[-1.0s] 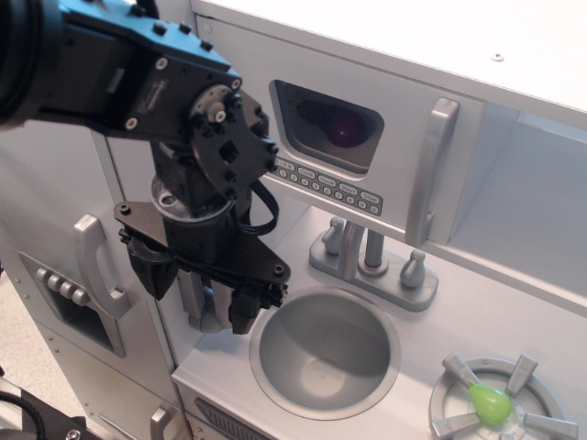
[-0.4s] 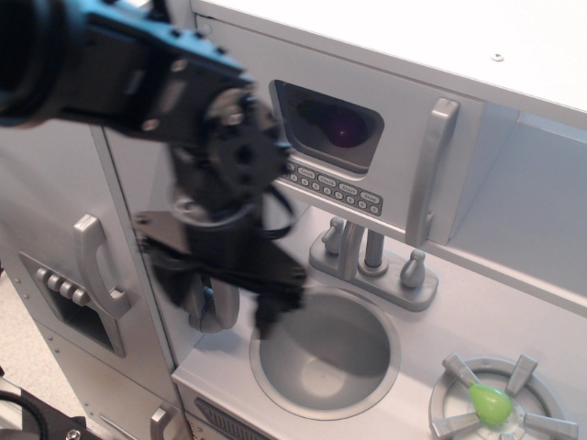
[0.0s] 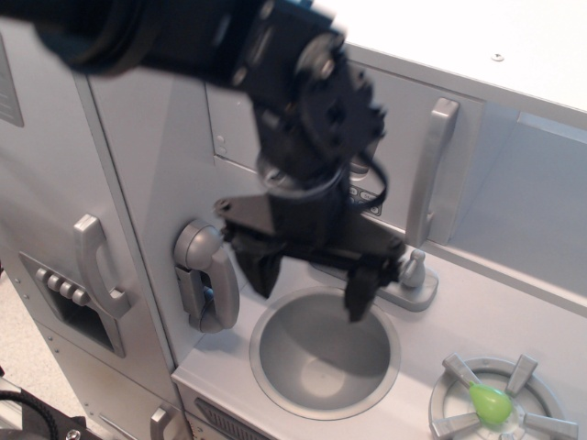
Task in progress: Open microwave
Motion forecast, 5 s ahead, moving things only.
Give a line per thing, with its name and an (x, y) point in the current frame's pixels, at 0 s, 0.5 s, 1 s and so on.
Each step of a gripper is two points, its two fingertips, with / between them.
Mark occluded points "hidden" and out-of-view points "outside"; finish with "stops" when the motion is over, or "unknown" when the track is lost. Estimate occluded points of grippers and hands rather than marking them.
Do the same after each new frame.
white microwave door: (332, 132) (332, 132) (332, 132) (332, 132) (332, 132) (321, 145) (309, 158) (309, 158) (309, 158) (284, 168) (212, 189)
black robot gripper: (265, 297)/(355, 321) (319, 226)/(412, 244) (355, 189)/(447, 204) (384, 183)/(458, 198) (409, 184)/(443, 191) (374, 213)/(414, 224) (311, 263)/(384, 288) (423, 288)/(530, 324) (504, 237)/(585, 261) (382, 213)/(468, 234) (264, 245)/(347, 274)

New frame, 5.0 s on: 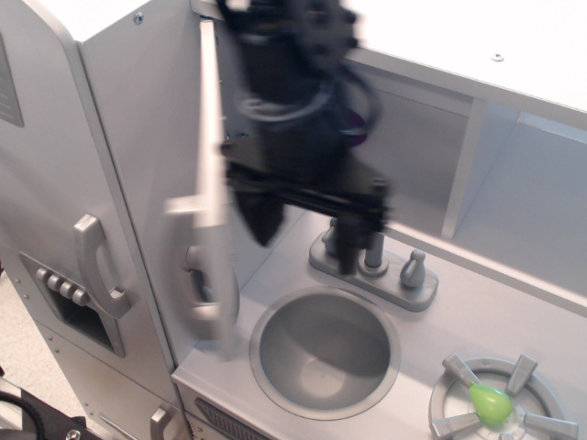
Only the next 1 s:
white microwave door: (212, 189) (158, 188) (138, 184)
black robot gripper: (264, 245)/(347, 274) (168, 236)/(245, 269) (120, 186)/(199, 217)

